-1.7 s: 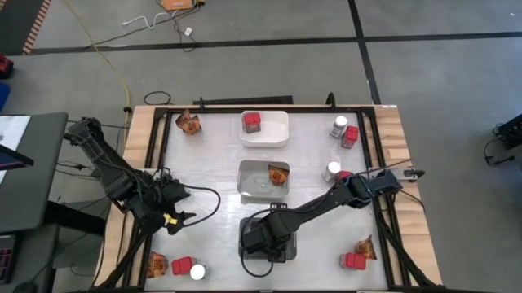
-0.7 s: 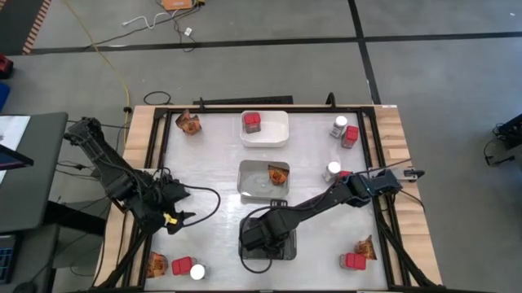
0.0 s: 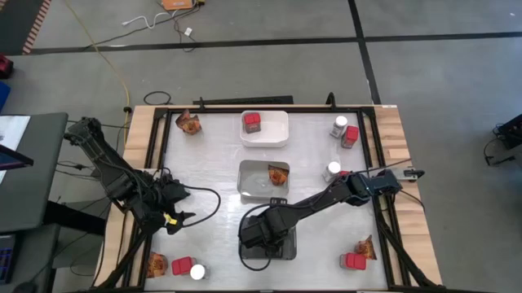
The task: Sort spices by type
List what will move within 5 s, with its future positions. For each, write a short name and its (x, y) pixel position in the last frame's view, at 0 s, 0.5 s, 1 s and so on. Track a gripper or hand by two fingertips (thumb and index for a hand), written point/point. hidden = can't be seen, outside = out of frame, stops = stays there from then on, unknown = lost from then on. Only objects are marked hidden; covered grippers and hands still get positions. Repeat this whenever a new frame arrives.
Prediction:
robot's left gripper: (191, 196)/(195, 214) (191, 196)/(195, 214) (191, 196)/(195, 214) (191, 196)/(195, 214) (191, 196)/(195, 214) (190, 198)/(194, 216) (201, 199)/(205, 217) (218, 201)/(229, 215) (209, 228)/(219, 246) (171, 249)/(177, 270) (173, 254)/(175, 275)
robot's right gripper: (277, 234)/(278, 220) (277, 233)/(279, 219) (277, 233)/(278, 219) (277, 234)/(279, 219) (275, 235)/(279, 215) (278, 231)/(285, 210) (309, 229)/(316, 209) (325, 211)/(329, 191) (330, 201)/(332, 182) (327, 201)/(332, 183) (317, 201)/(323, 184)

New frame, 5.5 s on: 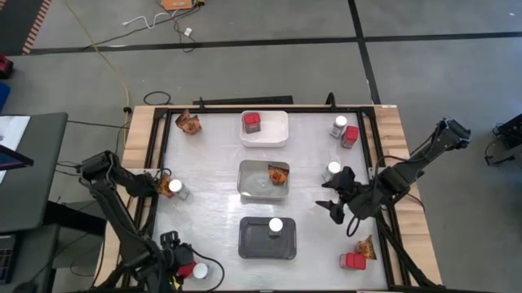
red-lidded spice jar: (186, 268) (184, 263) (182, 258) (183, 258) (182, 258) (181, 243) (213, 188) (247, 140) (257, 127) (254, 135) (253, 136)
robot's left gripper: (183, 255)/(184, 276) (171, 249)/(175, 269) (172, 246)/(181, 263) (174, 250)/(184, 266) (172, 252)/(183, 267) (168, 252)/(176, 262) (205, 191)/(213, 200) (243, 117)/(247, 127) (253, 123)/(254, 132) (249, 128)/(249, 138) (248, 132)/(249, 143)
robot's right gripper: (316, 202)/(322, 185) (316, 202)/(322, 185) (317, 202)/(323, 185) (317, 202)/(323, 185) (318, 202)/(323, 184) (318, 202)/(323, 183) (317, 199)/(322, 180) (314, 192)/(321, 175) (312, 185)/(321, 171) stops

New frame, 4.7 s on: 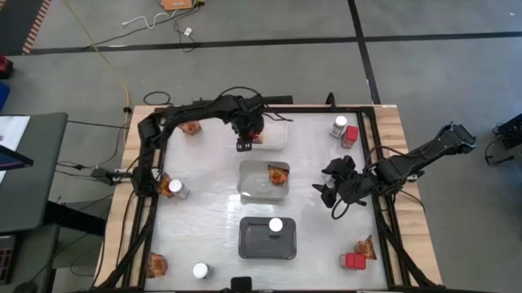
robot's left gripper: (248, 132)/(248, 142) (247, 131)/(249, 143) (249, 124)/(250, 137) (240, 127)/(243, 139) (219, 131)/(225, 142) (217, 136)/(224, 146) (218, 138)/(225, 148) (218, 138)/(225, 148) (219, 142)/(227, 151) (222, 168)/(230, 179) (212, 187)/(216, 200)
robot's right gripper: (312, 185)/(322, 171) (312, 185)/(322, 171) (312, 185)/(322, 171) (310, 180)/(321, 168) (310, 166)/(321, 156) (326, 167)/(328, 150) (334, 177)/(330, 161) (338, 181)/(334, 168) (331, 177)/(332, 166) (317, 186)/(318, 174) (294, 224)/(296, 210)

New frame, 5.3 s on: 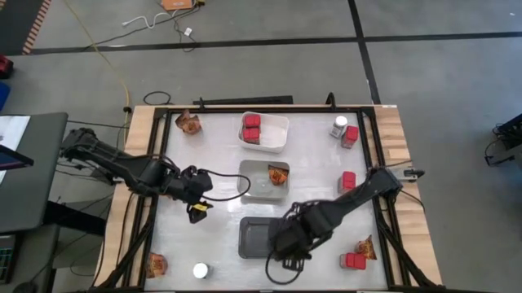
robot's left gripper: (210, 191)/(213, 206) (209, 195)/(211, 211) (208, 196)/(210, 211) (209, 195)/(211, 210) (209, 195)/(211, 210) (209, 195)/(211, 210) (210, 193)/(212, 209) (213, 184)/(217, 198) (214, 171)/(220, 184) (214, 163)/(221, 175) (214, 163)/(221, 175)
robot's right gripper: (289, 246)/(292, 232) (285, 252)/(288, 239) (282, 248)/(285, 235) (284, 253)/(287, 236) (290, 250)/(292, 233) (285, 249)/(291, 232) (285, 229)/(297, 215) (328, 207)/(345, 205) (345, 182)/(361, 184) (341, 180)/(356, 181) (333, 173)/(345, 172)

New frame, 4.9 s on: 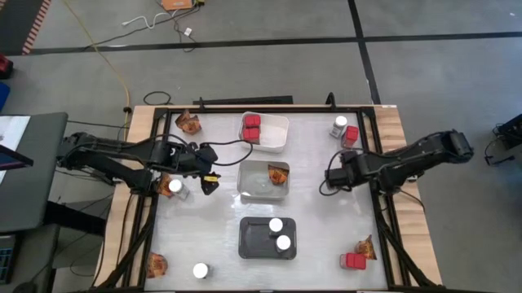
red-lidded spice jar: hidden (304, 137) (278, 114) (275, 120) (273, 126) stops
human hand: outside outside outside outside (292, 291)/(300, 283) (294, 290)/(302, 275) (301, 291)/(310, 278) (312, 291)/(321, 286) outside outside outside
robot's left gripper: (214, 163)/(221, 175) (214, 164)/(221, 177) (214, 164)/(221, 176) (214, 161)/(222, 173) (214, 161)/(223, 171) (214, 160)/(223, 171) (215, 160)/(224, 171) (212, 142)/(223, 150) (194, 114)/(204, 124) (191, 113)/(200, 123) (192, 116)/(198, 127)
robot's right gripper: (339, 176)/(351, 175) (303, 126)/(312, 119) (276, 126)/(280, 115) (272, 128)/(274, 117) (269, 128)/(271, 118) (271, 130)/(273, 120) (273, 129)/(274, 116) (288, 119)/(295, 108) (309, 140)/(319, 132) (321, 165)/(333, 160) (320, 170)/(332, 166)

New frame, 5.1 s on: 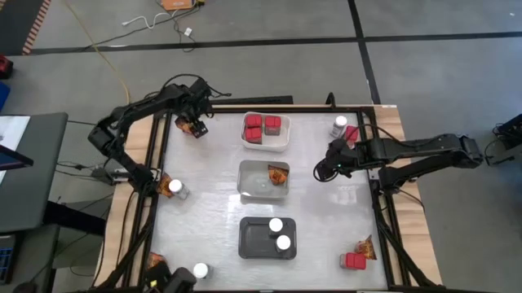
orange spice packet: (191, 125) (191, 129) (210, 137) (240, 148) (257, 167) (259, 175) (258, 172) stops
robot's left gripper: (191, 117)/(198, 128) (191, 126)/(193, 128) (194, 124)/(194, 124) (231, 140)/(231, 140) (254, 164)/(254, 164) (255, 172)/(255, 172) (255, 168)/(255, 168) (260, 167)/(260, 167) (257, 168)/(257, 168) (257, 165)/(257, 165) (259, 163)/(259, 163)

